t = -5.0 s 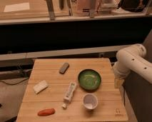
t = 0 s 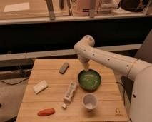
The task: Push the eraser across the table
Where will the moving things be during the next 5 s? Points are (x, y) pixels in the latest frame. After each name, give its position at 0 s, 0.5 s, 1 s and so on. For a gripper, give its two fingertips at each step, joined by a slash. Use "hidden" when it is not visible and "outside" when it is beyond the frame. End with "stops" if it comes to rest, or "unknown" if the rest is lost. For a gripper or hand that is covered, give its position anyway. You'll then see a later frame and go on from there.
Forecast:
robot's right gripper: (86, 71)/(79, 58) (85, 70)/(78, 58) (83, 69)/(76, 57) (81, 69)/(74, 58) (78, 68)/(72, 60) (74, 65)/(73, 63) (72, 65)/(72, 64) (71, 67)/(71, 66) (70, 68)/(69, 67) (68, 69)/(68, 68) (68, 69)/(67, 69)

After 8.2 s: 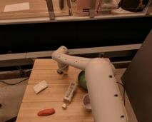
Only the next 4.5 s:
grey eraser: (62, 69) (62, 69) (62, 69) (62, 69) (62, 69) (62, 68) (61, 67) (60, 66) stops
robot's right gripper: (66, 73)/(65, 73) (69, 75)/(63, 71) (70, 76)/(61, 70) (67, 74)/(65, 72) (66, 72)/(65, 72) (65, 71)/(64, 71) (63, 70)/(63, 70) (63, 69)/(62, 68) stops

